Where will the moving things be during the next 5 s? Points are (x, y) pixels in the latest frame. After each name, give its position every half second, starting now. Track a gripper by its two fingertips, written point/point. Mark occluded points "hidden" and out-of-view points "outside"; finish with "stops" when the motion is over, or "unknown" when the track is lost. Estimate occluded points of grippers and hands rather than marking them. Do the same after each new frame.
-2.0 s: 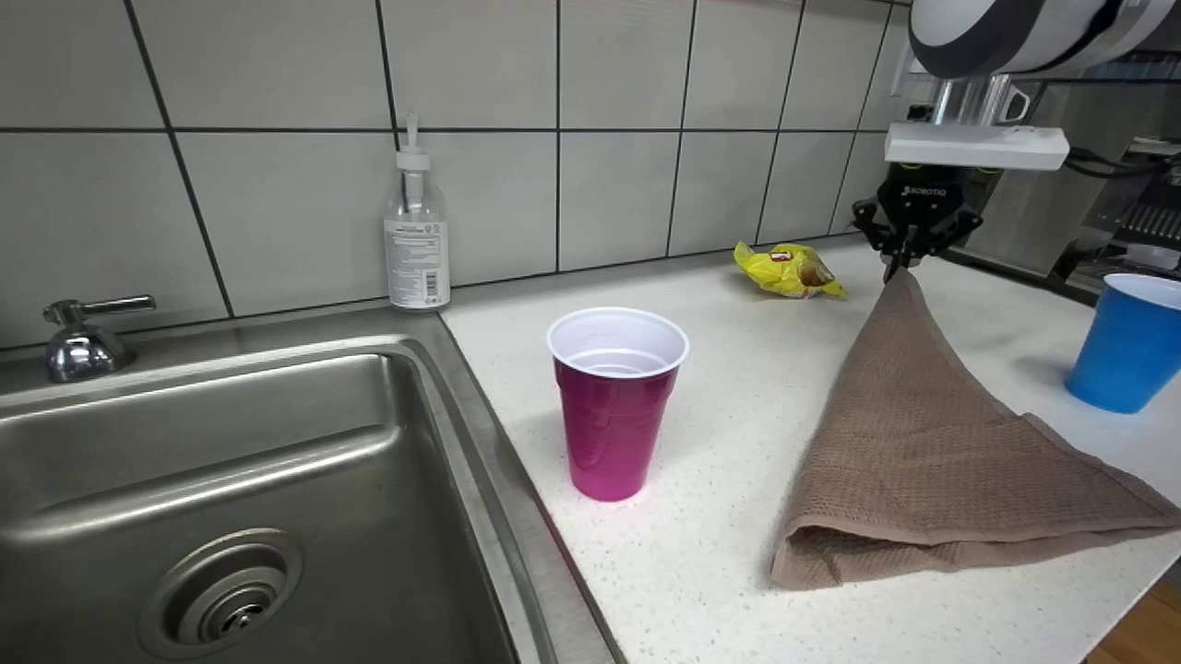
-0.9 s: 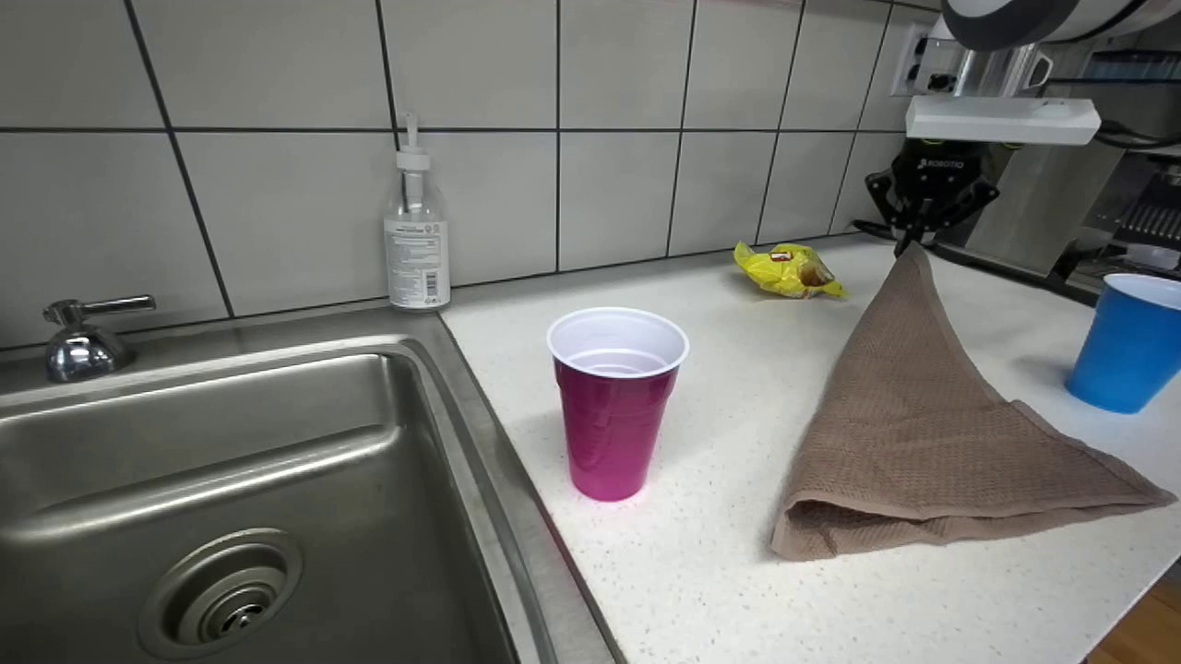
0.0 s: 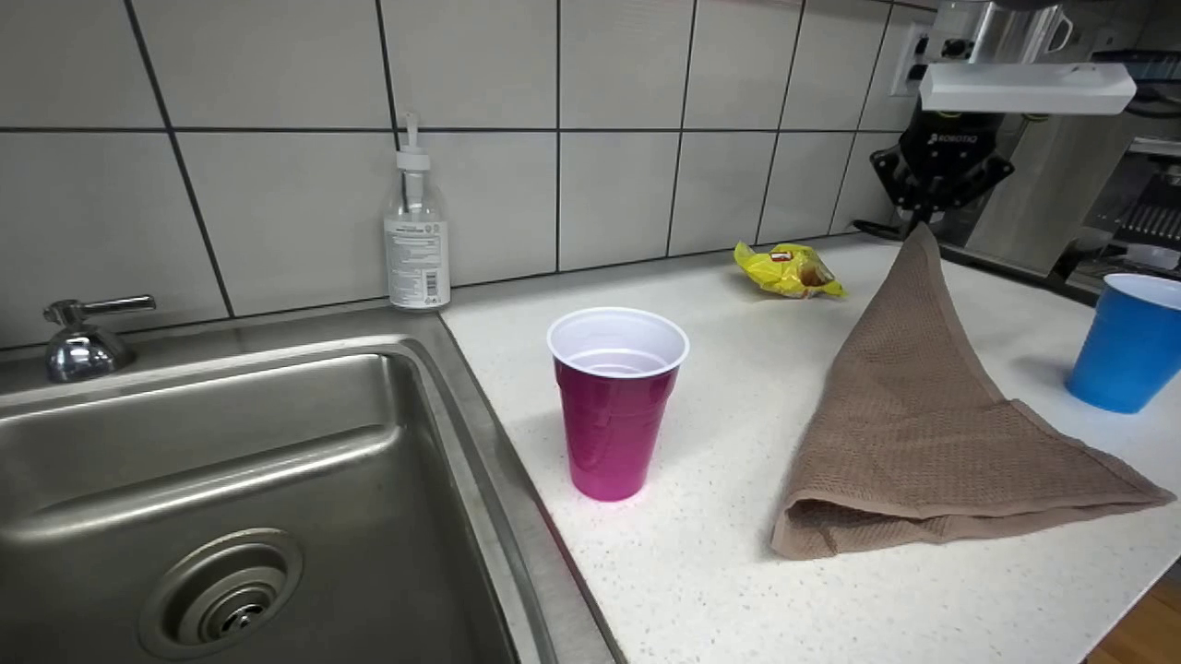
brown towel: (932, 437) (933, 433) (934, 430) (936, 428) (937, 424) (942, 418) (946, 414) (949, 411) (950, 413) stops
gripper: (913, 240)/(908, 240) (934, 226)/(929, 226) (944, 220)/(939, 220) (946, 219)/(940, 219) (959, 207)/(954, 207) (971, 186)/(965, 186) (986, 184)/(980, 183) (988, 187)/(980, 187) (972, 198)/(965, 198) (955, 206)/(947, 206) (951, 217)/(943, 217)

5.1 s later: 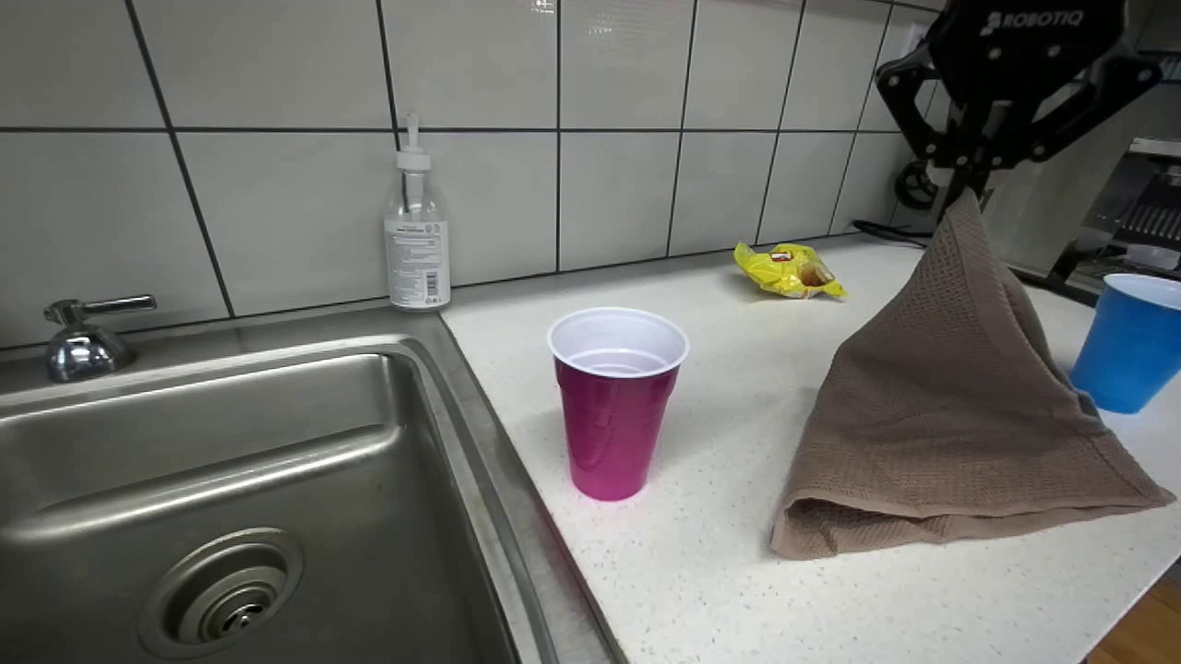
brown towel: (950, 422) (949, 430) (946, 442) (943, 458) (943, 470) (943, 479) (941, 483) (939, 486) (936, 491) (933, 501) (930, 509)
gripper: (950, 219)/(942, 218) (938, 232)/(929, 231) (925, 251)/(916, 251) (908, 298)/(898, 298) (897, 335)/(888, 335) (888, 373)/(879, 373) (881, 411)/(872, 411) (867, 442)/(857, 442) (834, 438)/(824, 438) (835, 455)/(796, 455) (880, 440)/(752, 438)

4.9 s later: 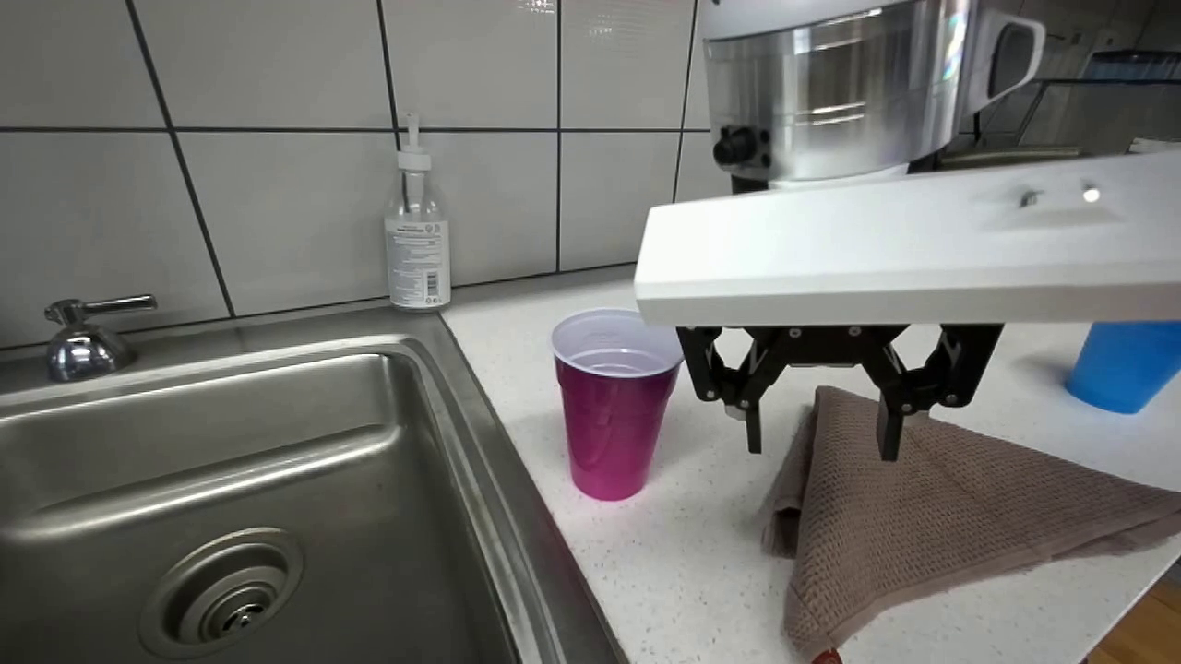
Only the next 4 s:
gripper: (873, 443)/(758, 442) (898, 428)/(743, 426) (915, 429)/(758, 428) (953, 398)/(794, 399) (1004, 361)/(845, 367) (1046, 331)/(890, 345) (1094, 303)/(945, 316) (1121, 287)/(990, 296) (1132, 278)/(1017, 283)

